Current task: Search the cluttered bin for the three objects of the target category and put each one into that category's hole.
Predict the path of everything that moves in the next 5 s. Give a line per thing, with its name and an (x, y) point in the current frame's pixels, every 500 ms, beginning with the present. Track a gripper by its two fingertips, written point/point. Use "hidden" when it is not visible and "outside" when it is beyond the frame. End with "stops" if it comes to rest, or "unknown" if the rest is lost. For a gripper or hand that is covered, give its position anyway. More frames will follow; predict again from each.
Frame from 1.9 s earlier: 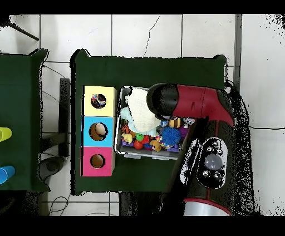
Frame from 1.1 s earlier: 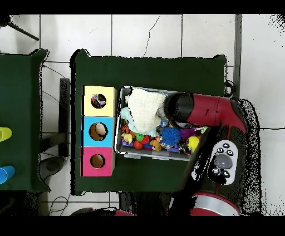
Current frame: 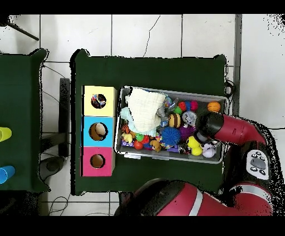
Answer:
yellow smiley ball: (193, 142) (192, 142) (181, 143) (173, 149) stops
purple spiky ball: (186, 132) (186, 132) (184, 131) (180, 131) (179, 130) hidden hidden hidden hidden hidden hidden
gripper: (207, 133)/(213, 139) (207, 133)/(213, 139) (197, 134)/(203, 140) (186, 135)/(192, 141) (183, 135)/(190, 141) (178, 130)/(186, 134) (178, 128)/(186, 134) (172, 129)/(179, 134) (161, 115)/(169, 120) (153, 105)/(161, 110) (157, 112)/(165, 117)

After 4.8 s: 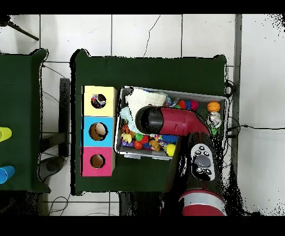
gripper: (156, 111)/(164, 115) (161, 116)/(169, 121) (162, 119)/(169, 124) (160, 123)/(167, 128) (159, 129)/(166, 135) (158, 134)/(164, 140) (159, 136)/(165, 142) (159, 138)/(165, 143) (162, 142)/(162, 142) (163, 142)/(163, 142) (165, 132)/(165, 132)

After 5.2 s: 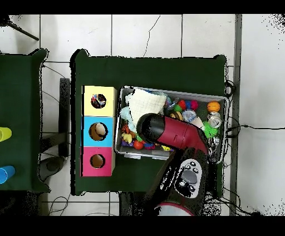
multicolored candy packet: hidden hidden hidden hidden hidden hidden hidden hidden hidden (103, 101) (105, 109)
gripper: (167, 128)/(167, 128) (168, 109)/(168, 109) (158, 97)/(158, 97) (154, 76)/(154, 76) (139, 63)/(139, 63) (114, 67)/(114, 67) (100, 70)/(100, 70) (105, 74)/(105, 74) (106, 84)/(106, 84) (107, 99)/(107, 99) (108, 108)/(108, 108)

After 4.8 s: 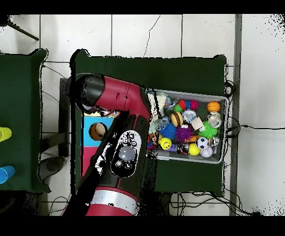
multicolored candy packet: (106, 108) (104, 112) (101, 111) (101, 102) (102, 96) (101, 95) (102, 94) (105, 94) (105, 95) (105, 95) (104, 97)
gripper: (108, 106)/(108, 106) (108, 111)/(108, 111) (102, 113)/(102, 113) (102, 100)/(102, 100) (101, 91)/(101, 91) (94, 95)/(94, 95) (97, 92)/(97, 92) (100, 92)/(100, 92) (100, 92)/(100, 92) (101, 93)/(101, 93) (102, 99)/(102, 99)

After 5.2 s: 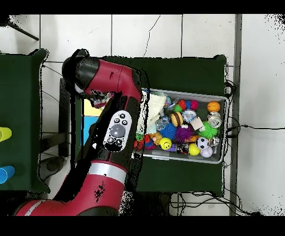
multicolored candy packet: (104, 98) (106, 101) (105, 105) (105, 106) (104, 103) (103, 101) (103, 100) (102, 100) (101, 100) (101, 100) hidden

